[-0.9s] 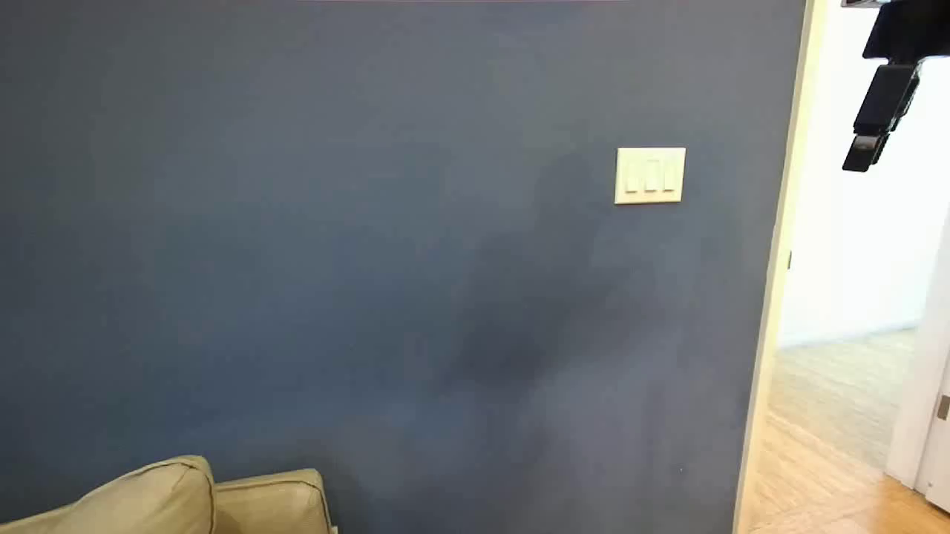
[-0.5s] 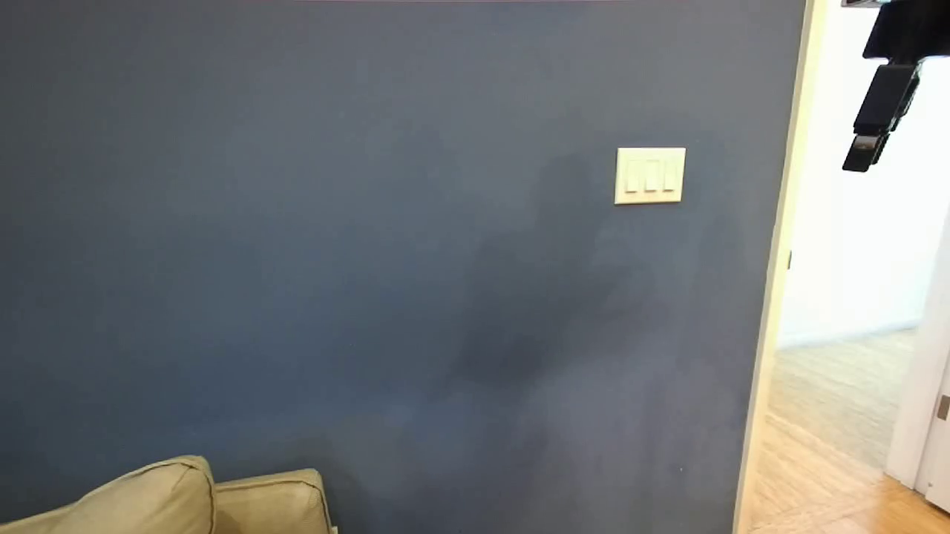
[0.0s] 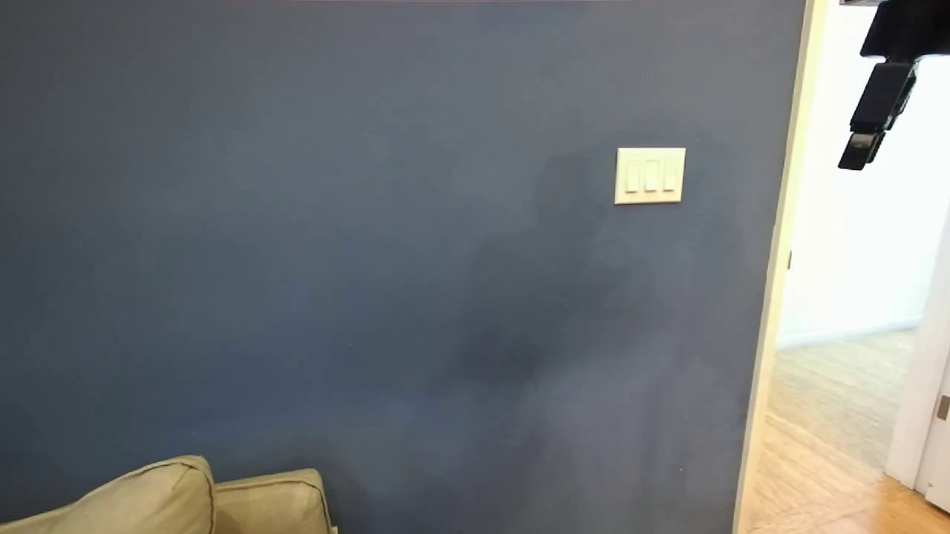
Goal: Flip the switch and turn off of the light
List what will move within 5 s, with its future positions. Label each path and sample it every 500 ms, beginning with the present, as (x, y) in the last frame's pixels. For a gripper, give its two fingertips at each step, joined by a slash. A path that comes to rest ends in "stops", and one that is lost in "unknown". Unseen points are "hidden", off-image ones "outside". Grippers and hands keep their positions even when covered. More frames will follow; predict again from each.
gripper: (860, 164)/(848, 170) (799, 136)/(776, 133) (765, 139)/(746, 134) (729, 143)/(727, 143) (713, 150)/(713, 150) (705, 160)/(705, 160) (688, 176)/(687, 176) (676, 184)/(676, 184) (672, 188)/(672, 188) (681, 199)/(681, 199) (720, 182)/(705, 181)

